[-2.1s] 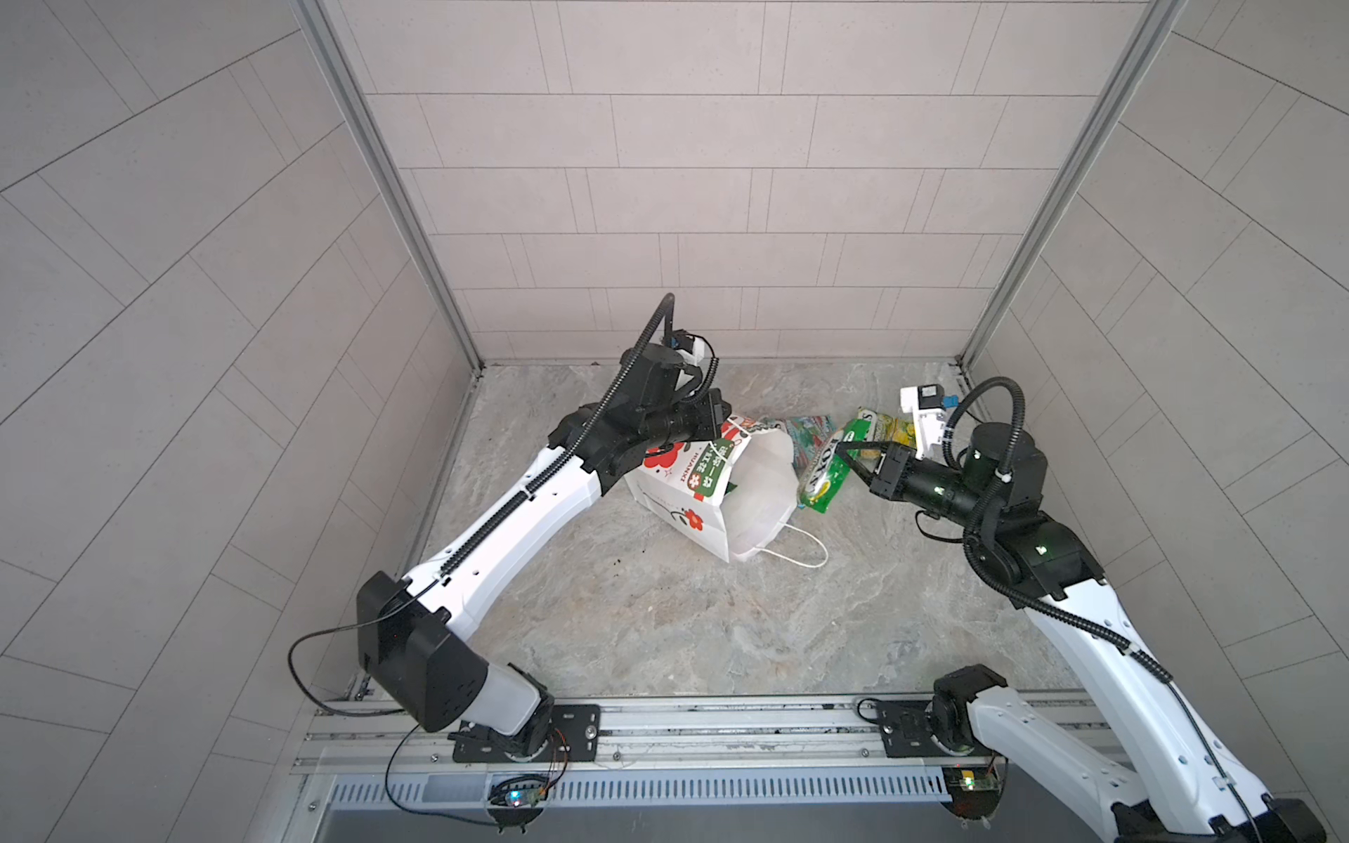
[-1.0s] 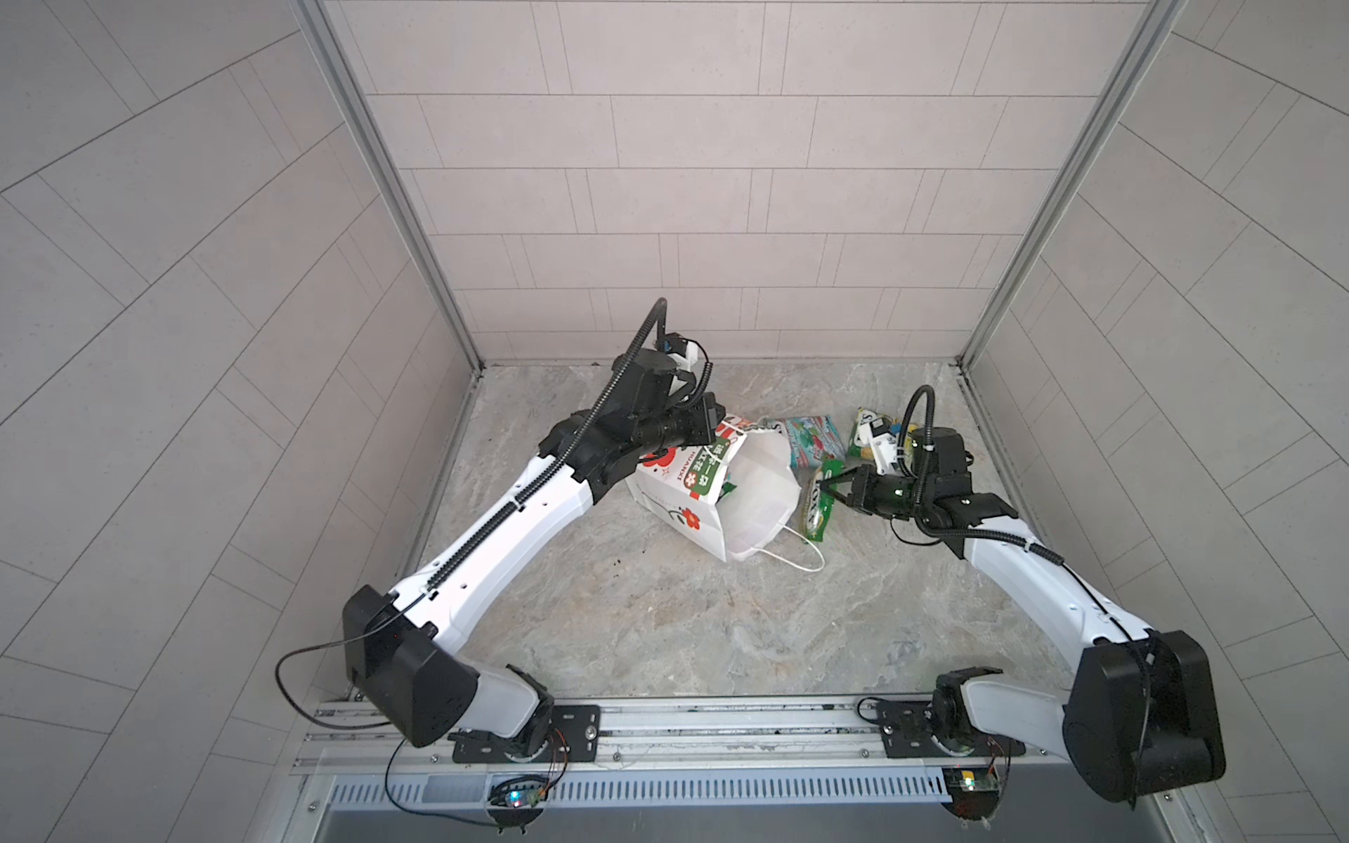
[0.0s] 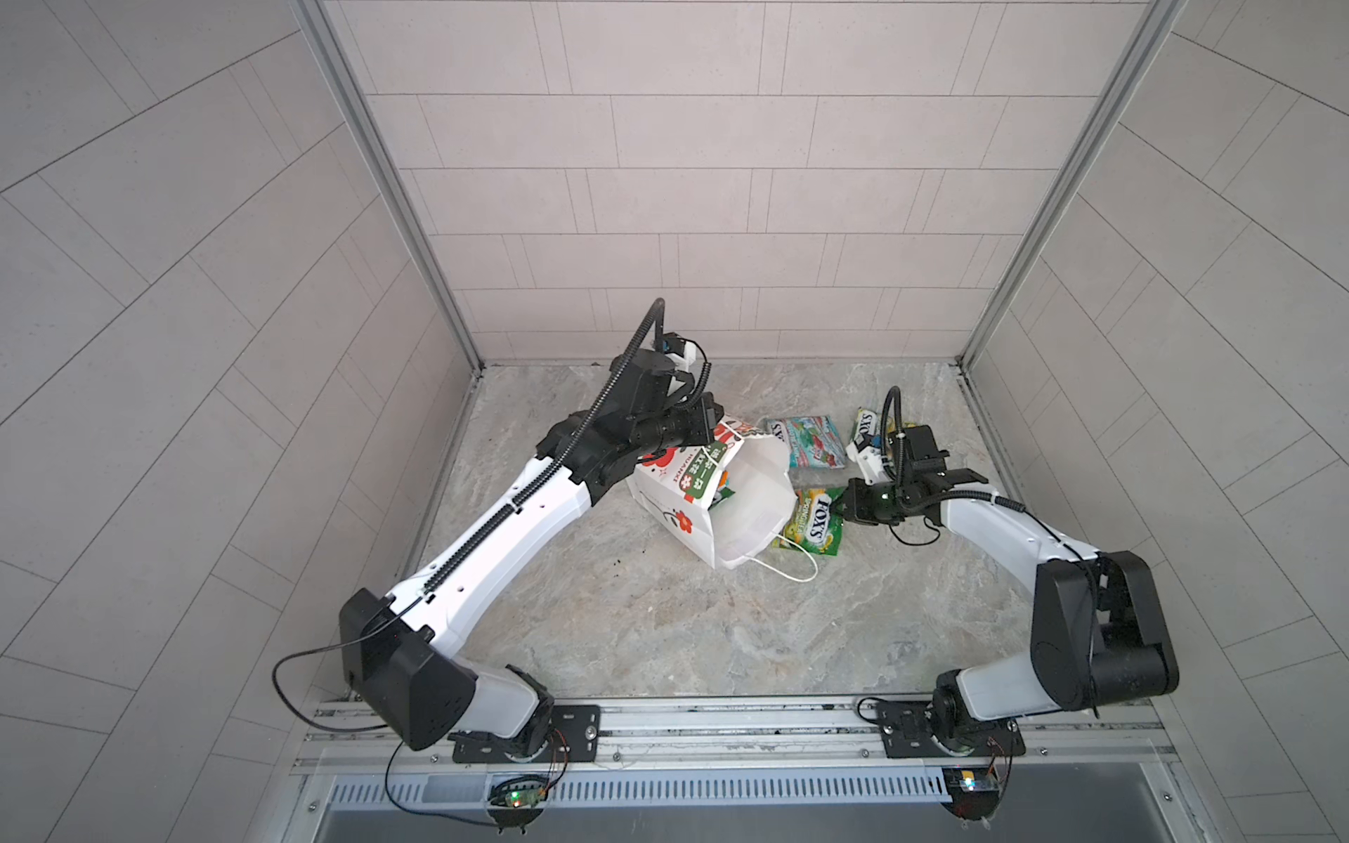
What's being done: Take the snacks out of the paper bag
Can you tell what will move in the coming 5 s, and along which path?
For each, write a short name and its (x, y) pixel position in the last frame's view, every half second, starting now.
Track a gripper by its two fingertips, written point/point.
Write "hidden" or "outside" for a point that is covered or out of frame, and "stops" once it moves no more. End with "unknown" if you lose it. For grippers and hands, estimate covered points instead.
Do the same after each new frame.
right gripper: (830, 504)/(833, 510) (840, 494)/(843, 503) (836, 485)/(841, 494) (798, 496)/(805, 505) (737, 523)/(745, 534) (718, 511)/(726, 522) (714, 488)/(720, 503) (709, 481)/(714, 497) (704, 478)/(708, 495) (699, 479)/(703, 495) (692, 481)/(695, 493)

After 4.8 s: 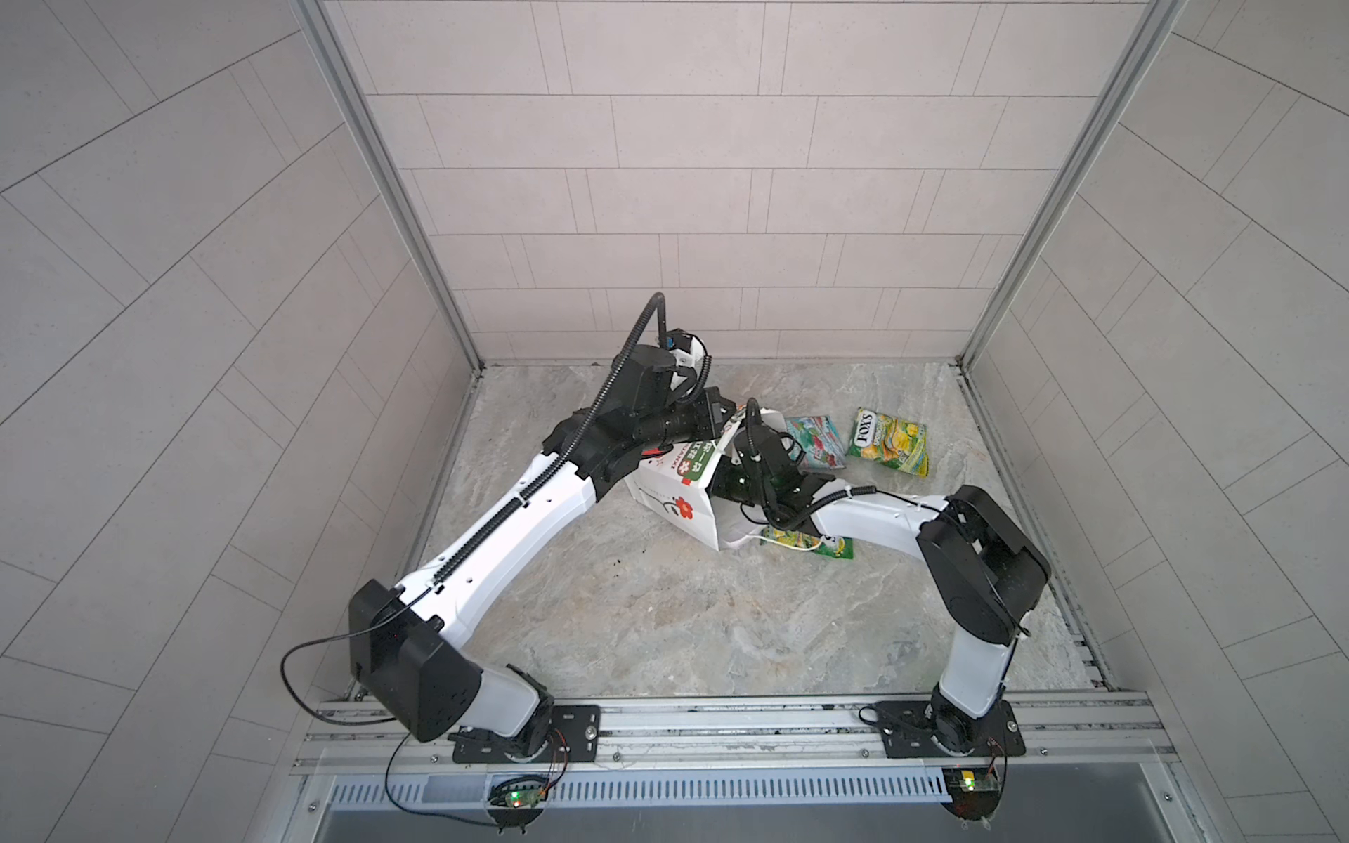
orange candy packet: hidden hidden hidden hidden (727, 506) (750, 503) (783, 486) (852, 469) (888, 483) (884, 492) (881, 493)
right gripper: (694, 481)/(698, 495) (688, 482)/(690, 490) (698, 484)/(700, 491) (711, 488)/(713, 495) (727, 491)/(729, 497) (751, 488)/(751, 494) (785, 471)/(785, 478) (854, 455)/(854, 462) (890, 470)/(890, 477) stops

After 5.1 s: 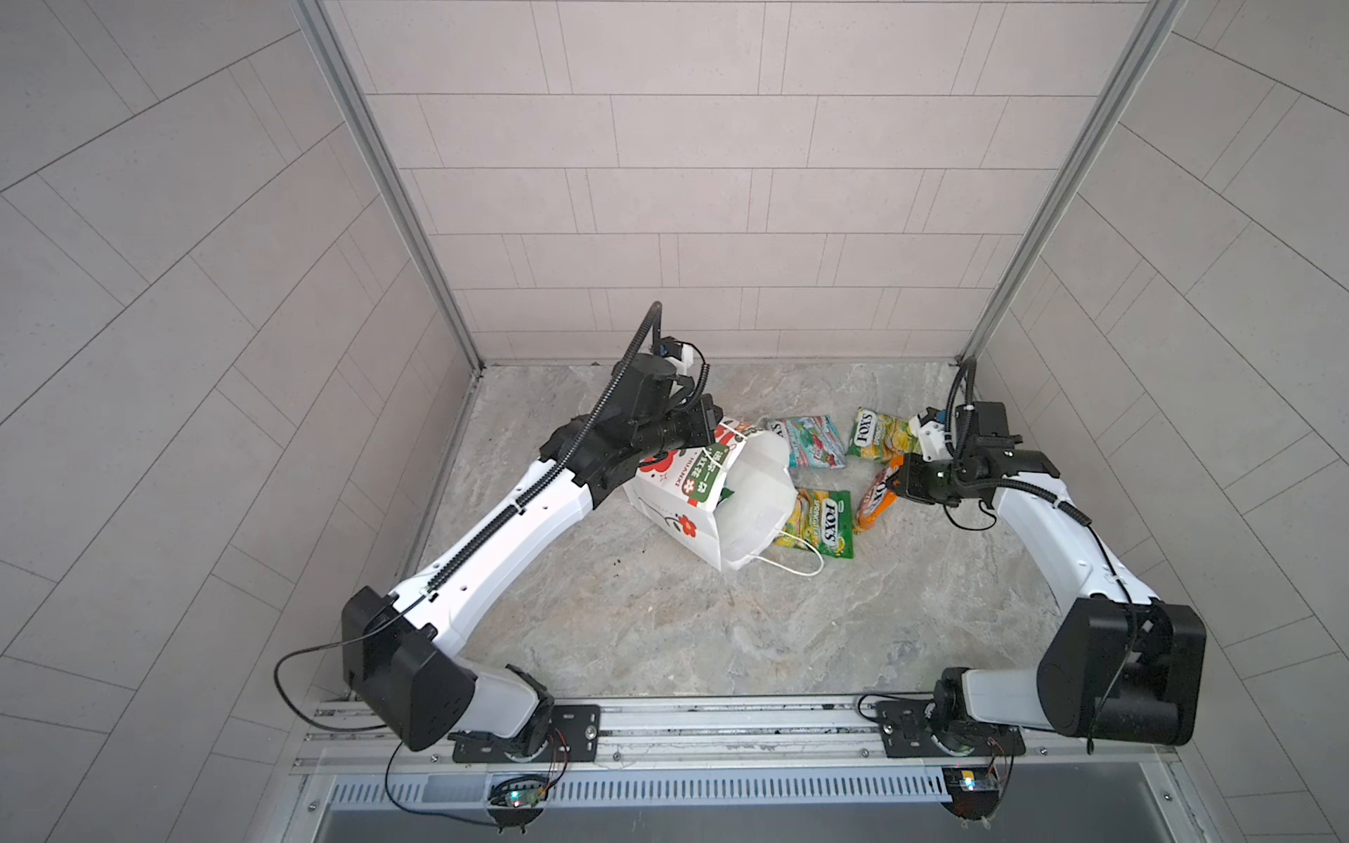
white flowered paper bag: (712, 491) (712, 491) (712, 491) (712, 491) (712, 489) (712, 489) (712, 489) (710, 486) (703, 482) (694, 480) (686, 479)
orange candy packet: (881, 493) (892, 506) (902, 508) (917, 523) (917, 523) (917, 523) (917, 523) (917, 523) hidden hidden hidden
right gripper: (887, 481)/(890, 487) (909, 492)/(911, 499) (915, 483)/(919, 489) (925, 472)/(932, 483) (824, 495)/(830, 506) (764, 508)/(772, 519) (715, 515)/(723, 526) (708, 497)/(714, 512) (699, 492)/(705, 506) (691, 491)/(695, 502) (683, 489)/(686, 498)

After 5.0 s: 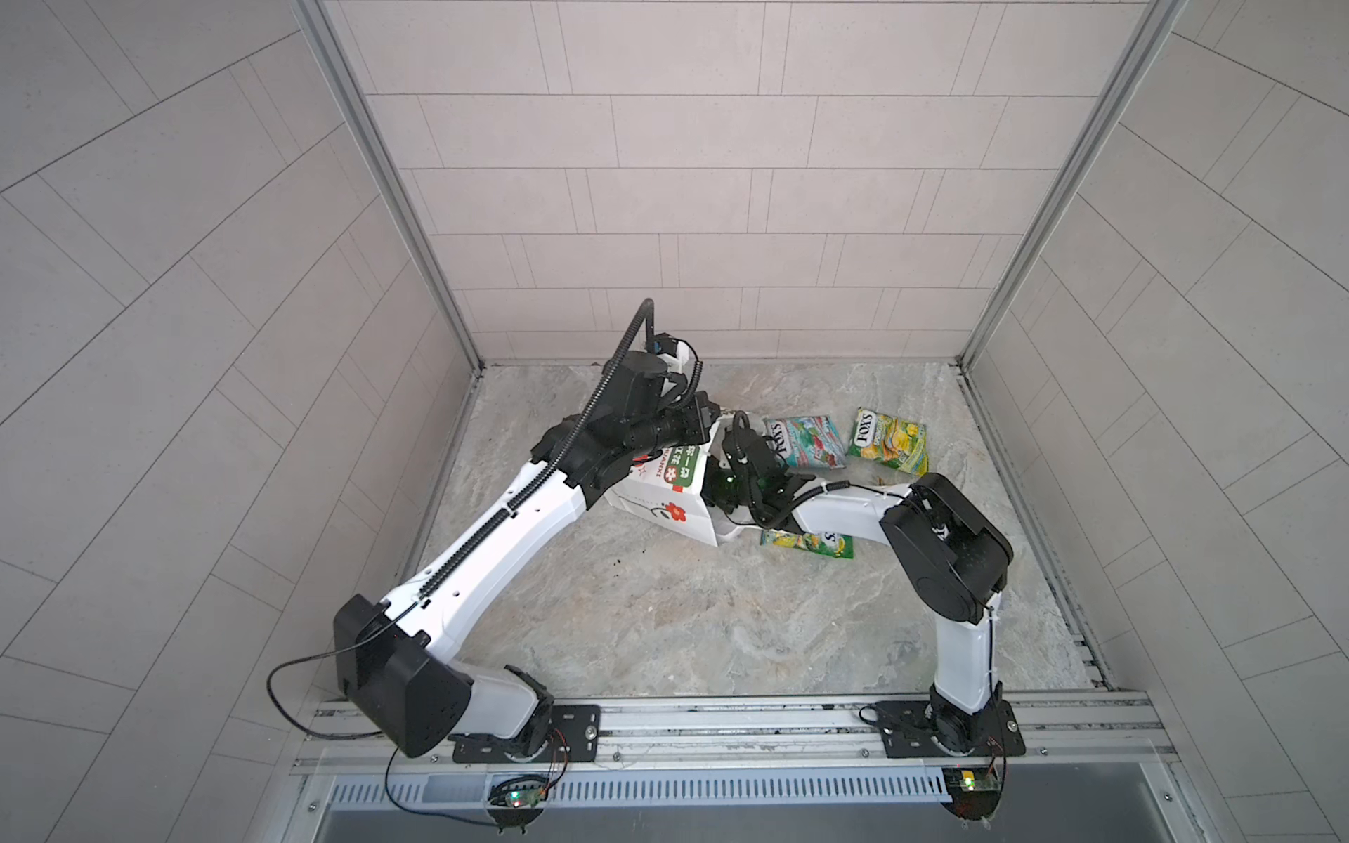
teal candy packet: hidden hidden hidden (726, 500) (734, 505) (762, 499) (814, 490) (844, 538) (830, 572) (793, 580) (812, 588)
left gripper: (719, 409)/(715, 415) (706, 413)/(702, 420) (701, 418)/(697, 424) (696, 424)/(691, 430) stops
right gripper: (683, 489)/(685, 497) (695, 493)/(697, 499) (712, 489)/(714, 495) (732, 489)/(732, 495) (746, 489)/(746, 495) (763, 473)/(763, 480) (825, 467)/(825, 473) (858, 514)/(858, 521) (831, 548)/(831, 555) (806, 555)/(808, 561) (842, 564)/(844, 571)

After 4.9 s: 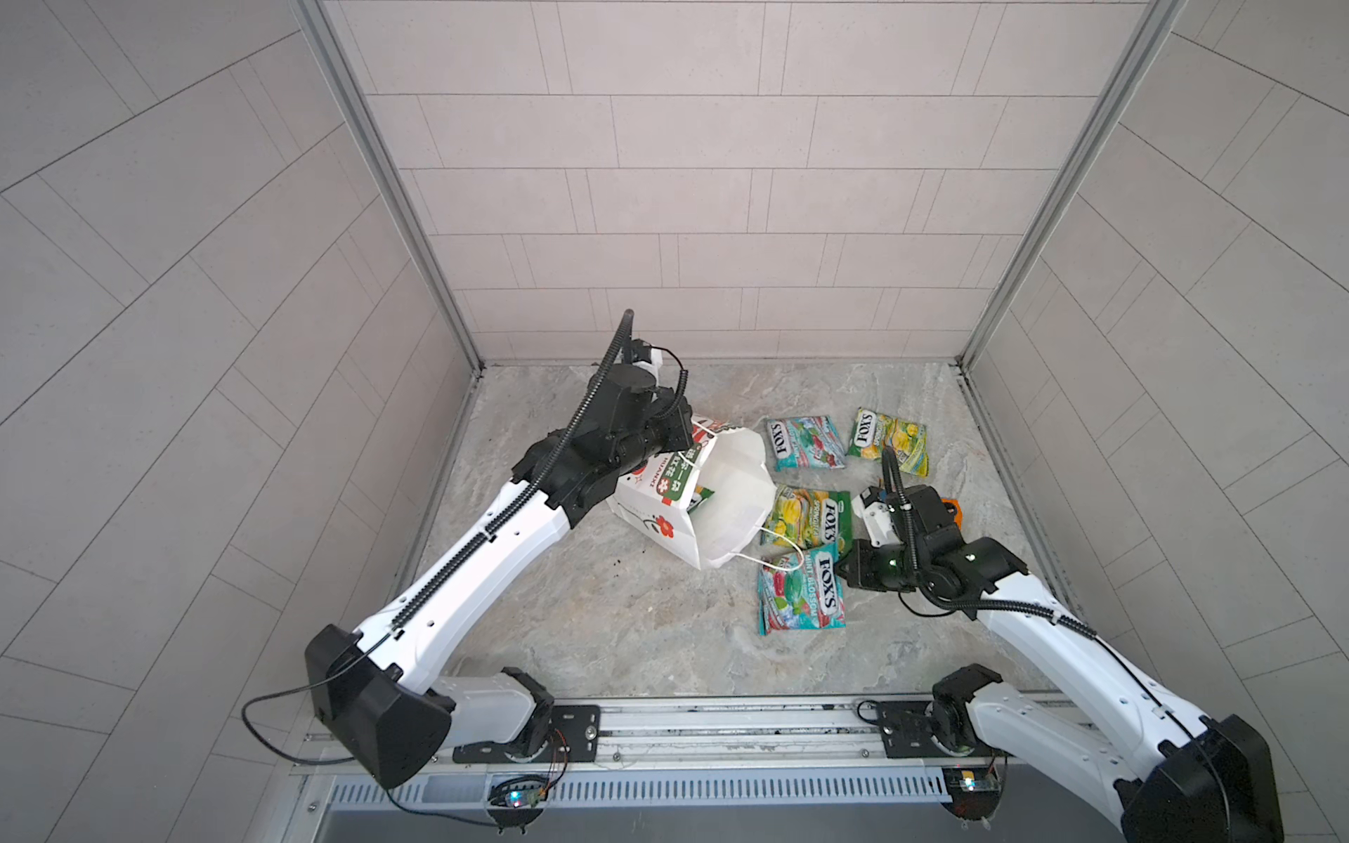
teal candy packet: (801, 590) (841, 584) (854, 594) stops
left gripper: (689, 424)/(685, 430) (691, 424)/(687, 430) (698, 420)/(694, 426) (710, 412)/(706, 419) (719, 406)/(715, 412) stops
right gripper: (833, 565)/(835, 571) (866, 563)/(871, 569) (865, 559)/(871, 570) (783, 541)/(790, 552) (728, 534)/(737, 545) (702, 526)/(710, 539) (693, 514)/(700, 528) (687, 503)/(693, 518) (685, 498)/(692, 513) (681, 491)/(685, 501) (682, 491)/(684, 497)

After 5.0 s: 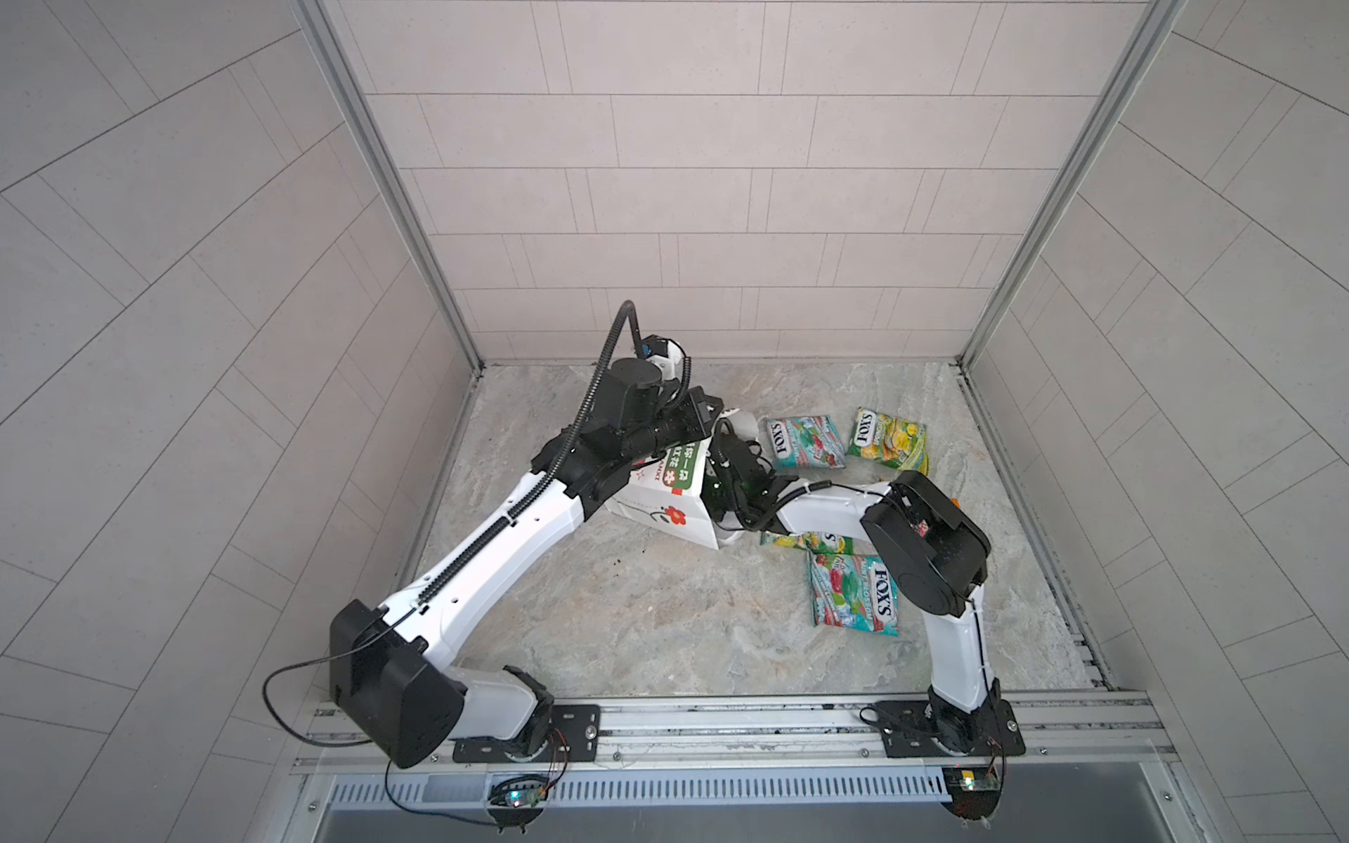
white flowered paper bag: (683, 481) (683, 481) (683, 479) (681, 477) (676, 482) (673, 485) (672, 485) (672, 483) (674, 483) (682, 480) (715, 473)
green and yellow candy packet: hidden hidden (712, 487) (733, 474) (796, 447) (839, 478) (820, 543) (784, 575) (771, 586) stops
left gripper: (723, 403)/(719, 409) (706, 411)/(702, 417) (695, 418)/(690, 425) (690, 421)/(686, 427) (689, 421)/(685, 428) (689, 421)/(685, 428) (691, 420)/(687, 426) (693, 416)/(689, 423) (696, 411)/(692, 417) (704, 398)/(699, 405) (727, 377)/(723, 383)
right gripper: (681, 491)/(683, 497) (692, 491)/(694, 497) (711, 486)/(714, 493) (740, 470)/(741, 477) (799, 446)/(799, 452) (841, 471)/(841, 478) (822, 540)/(824, 546) (784, 565)/(786, 572) (778, 575)/(781, 582) (796, 566)/(801, 576) (832, 544)/(840, 557)

